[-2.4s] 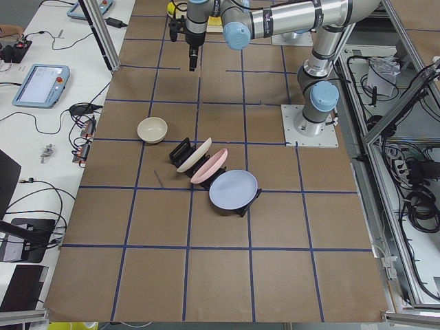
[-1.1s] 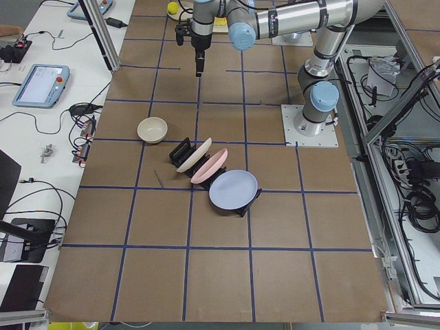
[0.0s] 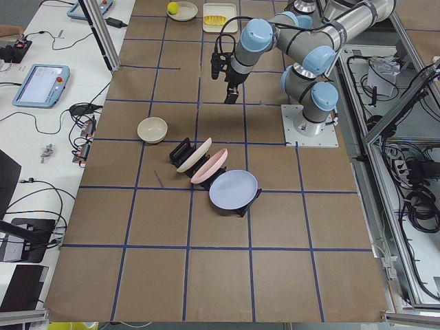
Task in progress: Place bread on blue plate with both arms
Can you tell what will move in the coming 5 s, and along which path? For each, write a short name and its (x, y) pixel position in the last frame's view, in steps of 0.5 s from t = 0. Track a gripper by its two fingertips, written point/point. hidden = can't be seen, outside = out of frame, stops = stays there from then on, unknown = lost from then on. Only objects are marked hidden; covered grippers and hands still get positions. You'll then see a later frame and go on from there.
robot's left gripper: (226, 102)/(226, 83) (232, 109)/(233, 87) (240, 132)/(243, 106) (253, 172)/(257, 147) (256, 197)/(259, 172) (254, 212)/(256, 189) (241, 216)/(243, 193) (233, 222)/(235, 200) (226, 217)/(228, 196) (225, 212)/(226, 197) (225, 205)/(225, 203)
robot's right gripper: outside outside (216, 4)/outside (215, 14)/(215, 7) (210, 14)/(211, 6) (210, 15)/(212, 9) (211, 16)/(213, 10) (210, 18)/(212, 12) (210, 21)/(213, 15) (211, 25)/(214, 19) (212, 24)/(213, 22)

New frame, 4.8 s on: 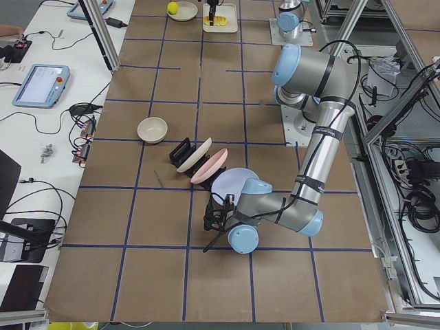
blue plate: (235, 188) (238, 175) (241, 163) (240, 146) (231, 131) (217, 117) (205, 101) (196, 82) (186, 62) (185, 51) (191, 49)
yellow ridged bread: (215, 21) (216, 13) (218, 5) hidden hidden hidden hidden hidden hidden hidden hidden
robot's left gripper: (225, 206)/(225, 202) (225, 203)/(225, 202) (229, 189)/(229, 187) (231, 170)/(231, 169) (223, 157)/(223, 155) (207, 143)/(207, 142) (195, 124)/(194, 123) (185, 108)/(185, 107) (175, 83)/(175, 82) (173, 70)/(173, 69) (178, 67)/(178, 66)
robot's right gripper: (211, 25)/(213, 20) (212, 22)/(212, 21) (213, 11)/(214, 10) outside outside outside outside outside outside outside outside

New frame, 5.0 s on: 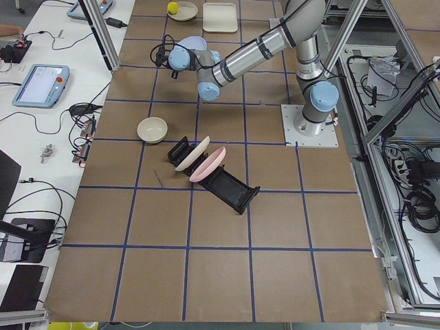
blue plate: (190, 49) (196, 55) (201, 60) (206, 66) stops
yellow ridged bread: hidden hidden hidden (215, 7) (214, 16) (212, 26) (210, 36) (208, 46) (207, 55) (206, 62) (206, 64)
robot's left gripper: (177, 67)/(178, 66) (183, 65)/(183, 64) (190, 68)/(190, 67) (190, 73)/(192, 70) (185, 79)/(192, 65) (182, 91)/(188, 76) (186, 96)/(189, 80) (187, 91)/(189, 76) (187, 74)/(187, 59) (191, 73)/(191, 58) (193, 69)/(193, 54)
robot's right gripper: outside (214, 2)/(214, 0) (213, 5)/(213, 4) (212, 11)/(212, 9) (212, 18)/(212, 17) (211, 31)/(212, 29) (206, 41)/(206, 40) (200, 55)/(200, 53) (202, 59)/(202, 56) (202, 62)/(204, 52) (198, 59)/(200, 49)

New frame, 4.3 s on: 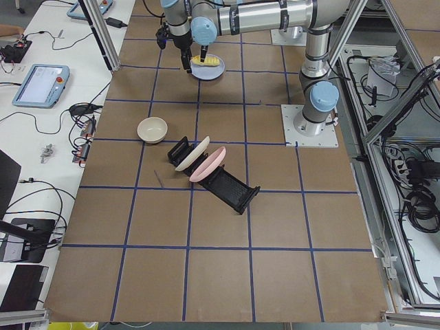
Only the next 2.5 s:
robot's right gripper: (202, 61)/(203, 54) (202, 61)/(204, 51) (194, 51)/(196, 41) (197, 25)/(197, 15) (206, 2)/outside outside

